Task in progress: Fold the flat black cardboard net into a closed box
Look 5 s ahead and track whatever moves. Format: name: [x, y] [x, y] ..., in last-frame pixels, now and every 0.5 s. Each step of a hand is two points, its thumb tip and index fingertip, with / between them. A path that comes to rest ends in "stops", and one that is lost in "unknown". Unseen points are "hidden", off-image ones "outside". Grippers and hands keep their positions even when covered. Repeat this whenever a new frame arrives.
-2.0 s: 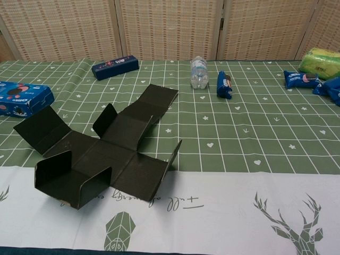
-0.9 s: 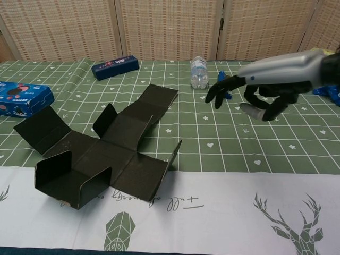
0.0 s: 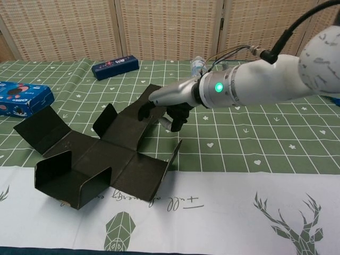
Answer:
black cardboard box: [104, 148] [117, 151] [128, 153] [129, 153] [128, 153] [127, 154] [129, 154] [145, 150] [164, 152] [167, 150] [171, 148]
left robot hand: outside outside outside outside outside outside outside outside [17, 151]/[46, 101] [59, 164]/[90, 102] [100, 173]/[128, 113]
right robot hand: [160, 120]/[140, 119] [176, 127]/[156, 126] [225, 134]/[188, 101] [211, 144]/[171, 108] [200, 137]/[157, 111] [188, 140]/[147, 113] [193, 139]/[153, 116] [204, 131]/[170, 105] [224, 139]/[191, 109] [227, 140]/[196, 107] [229, 141]/[199, 106]

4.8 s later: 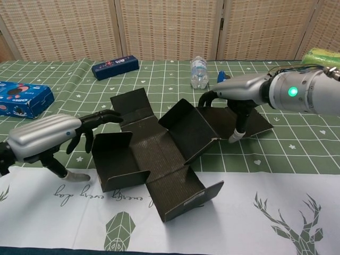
black cardboard box: [169, 149] [175, 147] [173, 152] [170, 158] [166, 162] [164, 164] [162, 163] [158, 158] [127, 128] [107, 96] [105, 99]
left robot hand: [88, 178]/[122, 120] [122, 162]/[141, 100] [131, 158]/[144, 106] [135, 167]/[152, 117] [138, 175]/[152, 128] [138, 176]/[151, 133] [136, 176]/[148, 135] [131, 172]/[139, 132] [101, 131]/[112, 103] [78, 89]/[92, 72] [77, 92]/[92, 74]
right robot hand: [231, 141]/[200, 107] [227, 140]/[196, 105] [218, 141]/[179, 108] [211, 144]/[166, 112] [204, 145]/[155, 117] [201, 145]/[148, 114] [198, 140]/[144, 106] [189, 120]/[148, 86] [231, 87]/[199, 38] [251, 121]/[219, 45] [211, 116]/[180, 35]

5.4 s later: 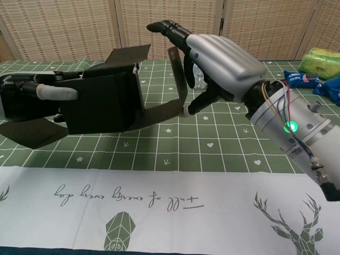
black cardboard box: [103, 101] [109, 119] [115, 138] [123, 151] [129, 150] [133, 150] [135, 151] [139, 152] [143, 150] [140, 147] [130, 150]
left robot hand: [76, 95]/[91, 75] [90, 126]/[104, 95] [100, 153]/[112, 113] [107, 171]/[119, 126] [105, 174]/[121, 125] [105, 172]/[124, 121] [106, 171]/[128, 121] [105, 169]/[130, 121] [105, 167]/[130, 120] [103, 161]/[126, 110] [93, 145]/[112, 91]
right robot hand: [180, 113]/[148, 27] [155, 120]/[120, 41] [149, 144]/[106, 80] [154, 167]/[125, 140] [157, 173]/[130, 151] [160, 175]/[132, 157] [161, 177]/[137, 166] [161, 179]/[140, 170] [163, 174]/[145, 166] [176, 160]/[141, 142] [200, 158]/[150, 109]

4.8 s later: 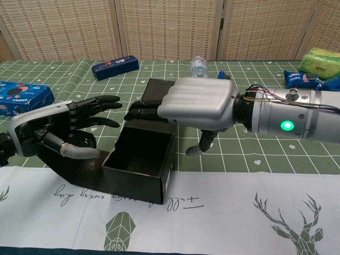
black cardboard box: [131, 150] [130, 150] [130, 150] [126, 149] [121, 148] [119, 143] [133, 123] [149, 100] [141, 93] [140, 96] [145, 109]
left robot hand: [98, 154]/[119, 99] [84, 133]/[102, 79] [81, 126]/[99, 72] [68, 120]/[87, 67] [58, 114]/[77, 63] [53, 112]/[72, 61] [43, 107]/[54, 55] [36, 99]/[42, 45] [47, 98]/[67, 40] [64, 90]/[82, 32] [89, 103]/[99, 43]
right robot hand: [188, 152]/[126, 118] [219, 167]/[185, 95] [201, 197]/[198, 130] [166, 197]/[174, 134] [147, 194]/[162, 134] [142, 185]/[159, 130] [153, 159]/[171, 113] [168, 135]/[192, 92] [167, 133]/[195, 89] [163, 141]/[190, 92] [160, 152]/[185, 102]

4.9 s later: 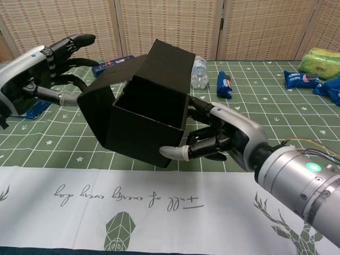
black cardboard box: [144, 107] [148, 118] [158, 127] [164, 137] [164, 143] [163, 146] [163, 148] [166, 150] [167, 148] [166, 146] [164, 146]
left robot hand: [85, 100]/[94, 38] [106, 116]/[121, 61] [125, 133]/[142, 88] [133, 143]/[153, 114] [135, 157]/[156, 129] [131, 179]/[154, 137] [127, 187]/[152, 140] [127, 196]/[154, 148] [133, 196]/[152, 159] [141, 190]/[151, 164] [143, 185]/[149, 161]
right robot hand: [160, 150]/[185, 100] [160, 159]/[182, 109] [173, 168]/[189, 116] [179, 176]/[190, 124] [182, 185]/[186, 129] [185, 190]/[185, 132] [188, 192]/[186, 134] [192, 195]/[188, 134] [197, 191]/[188, 130] [200, 183]/[185, 123] [196, 173]/[178, 116]

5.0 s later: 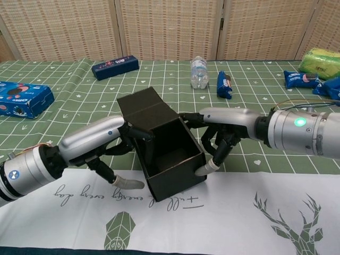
black cardboard box: [164, 146] [165, 142] [165, 134] [165, 133] [169, 134] [175, 137] stops
left robot hand: [143, 185]/[149, 161] [149, 197]/[159, 164] [152, 192]/[159, 161] [135, 179]/[157, 128] [109, 160]/[133, 98] [95, 147]/[113, 84] [91, 159]/[110, 97] [107, 185]/[128, 125] [140, 180]/[151, 126] [154, 177]/[156, 126] [160, 172]/[158, 127]
right robot hand: [196, 173]/[178, 116] [197, 172]/[181, 116] [198, 171]/[184, 114] [194, 170]/[182, 113] [200, 175]/[189, 114] [228, 176]/[208, 111] [257, 131]/[234, 60] [277, 92]/[254, 17] [288, 97]/[267, 22] [298, 100]/[276, 28] [300, 103]/[284, 34]

